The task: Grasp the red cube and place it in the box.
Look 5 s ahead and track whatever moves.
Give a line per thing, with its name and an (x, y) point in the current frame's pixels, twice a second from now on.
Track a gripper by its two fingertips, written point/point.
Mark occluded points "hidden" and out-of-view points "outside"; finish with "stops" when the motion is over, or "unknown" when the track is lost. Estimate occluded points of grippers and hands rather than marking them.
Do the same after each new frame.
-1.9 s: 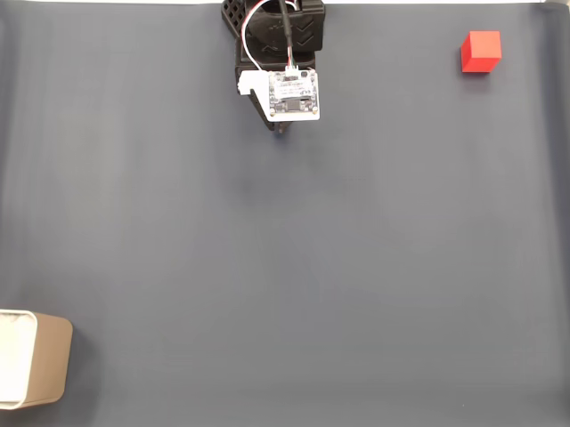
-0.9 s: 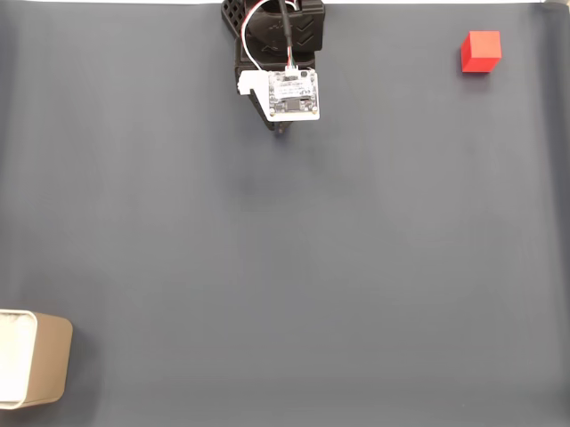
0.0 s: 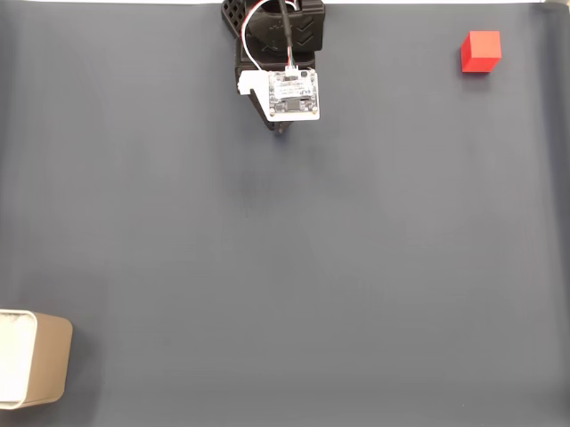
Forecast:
black robot gripper: (272, 129)/(281, 132) (272, 132)/(281, 134) (275, 169)/(285, 171) (289, 174)/(300, 174) (356, 186)/(369, 183) (442, 122)/(451, 112) (455, 60)/(464, 44) (460, 24)/(469, 1) (457, 28)/(467, 0) (470, 27)/(476, 0) (478, 35)/(480, 0)

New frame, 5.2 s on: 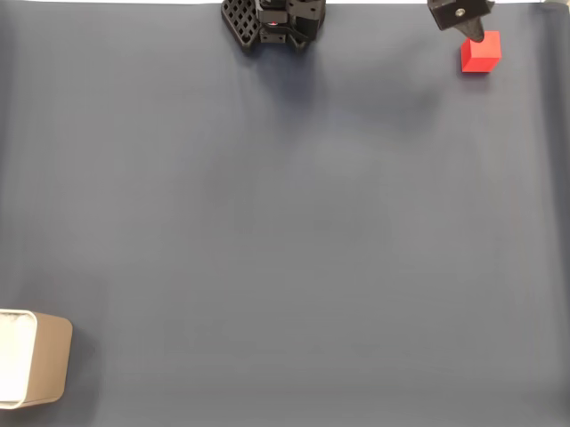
red cube: (481, 52) (481, 52) (481, 52) (481, 52) (481, 52) (481, 51) (481, 50) (481, 49) (483, 53) (495, 71) (515, 107)
black robot gripper: (480, 41)/(481, 0) (481, 52)/(480, 3) (486, 59)/(484, 11) (487, 64)/(484, 17) (486, 67)/(483, 25) (484, 66)/(481, 33) (483, 65)/(481, 38) (483, 64)/(481, 38) (485, 68)/(483, 42) (495, 86)/(495, 58) (510, 123)/(518, 90)

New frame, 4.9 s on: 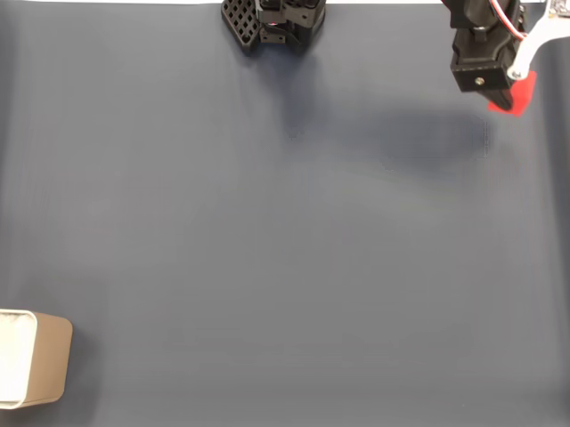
red cube: (512, 93) (512, 165) (429, 245) (270, 304) (133, 332) (0, 351) hidden hidden hidden hidden hidden
black robot gripper: (508, 109)/(513, 77) (500, 183)/(522, 144) (406, 258)/(452, 228) (243, 308)/(301, 310) (117, 329)/(157, 349) (0, 342)/(15, 378) (0, 336)/(0, 372) (0, 327)/(0, 365) (0, 329)/(0, 366) (0, 333)/(0, 369) (0, 336)/(0, 372)

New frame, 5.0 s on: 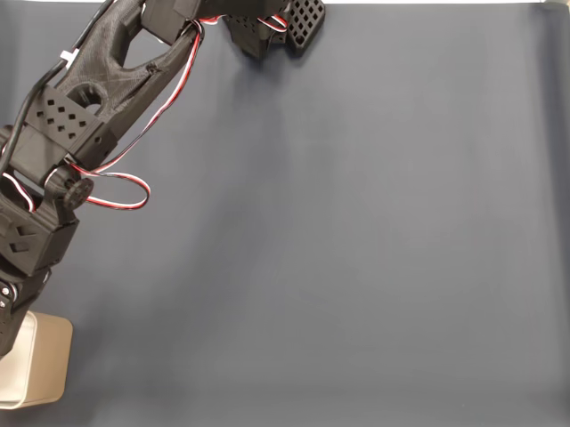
black robot gripper: (0, 336)/(0, 372) (0, 337)/(8, 376) (0, 338)/(42, 388) (0, 338)/(40, 389) (0, 338)/(30, 388) (0, 342)/(0, 369) (18, 362)/(20, 368) (117, 380)/(129, 384) (239, 309)/(252, 314) (268, 231)/(280, 233) (267, 192)/(277, 194)

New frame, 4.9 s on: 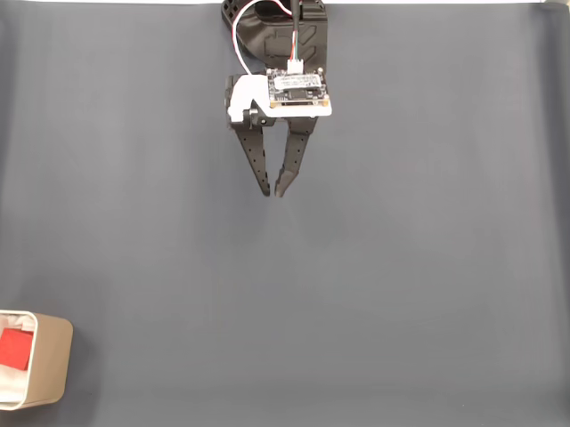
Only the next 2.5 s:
black robot gripper: (267, 195)/(278, 197) (265, 180)/(273, 181) (265, 154)/(275, 156) (268, 129)/(276, 132) stops

